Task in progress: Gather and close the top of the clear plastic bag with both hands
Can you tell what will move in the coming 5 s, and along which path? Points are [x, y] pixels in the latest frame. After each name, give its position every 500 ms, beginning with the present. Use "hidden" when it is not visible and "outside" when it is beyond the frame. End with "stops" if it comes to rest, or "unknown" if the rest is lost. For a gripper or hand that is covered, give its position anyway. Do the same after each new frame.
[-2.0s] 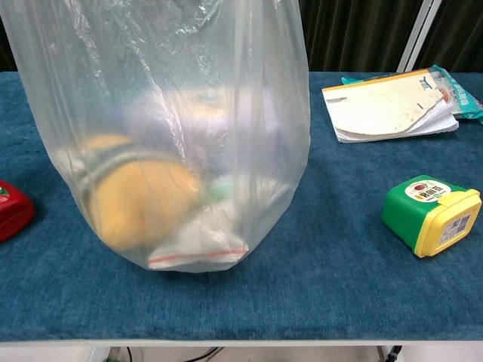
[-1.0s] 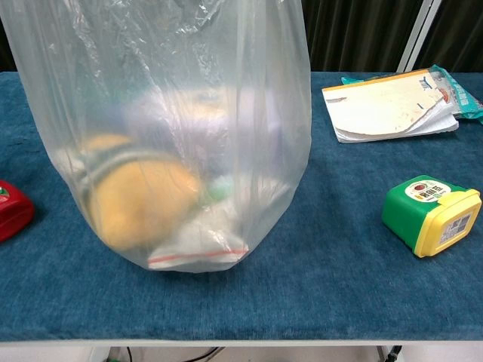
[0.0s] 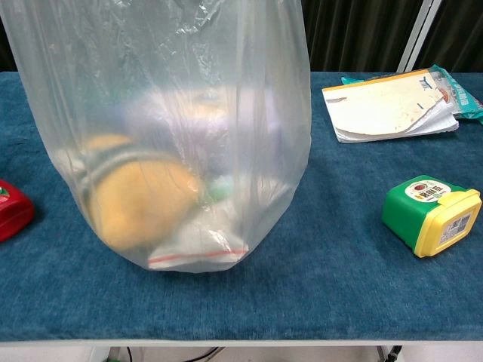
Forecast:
clear plastic bag filled with items: [165, 121] [166, 121] [167, 120] [166, 121] [164, 119] [172, 115] [189, 117] [193, 118] stops

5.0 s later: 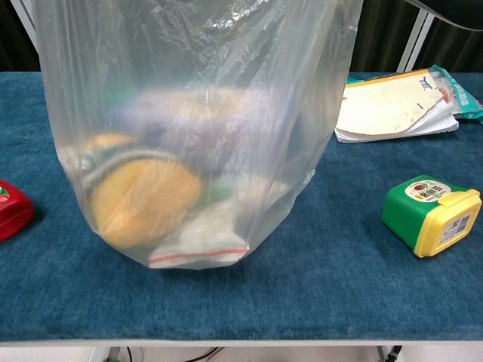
clear plastic bag filled with items: [193, 118] [199, 119] [197, 121] [197, 122] [205, 122] [217, 118] [214, 119] [209, 122] [203, 126] [196, 130] [192, 130]

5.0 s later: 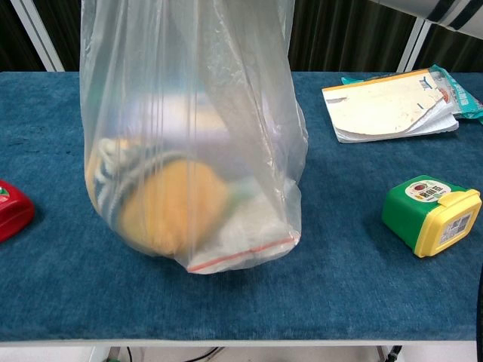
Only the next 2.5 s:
clear plastic bag filled with items: [192, 130] [191, 125] [194, 124] [200, 124] [217, 132] [232, 138]

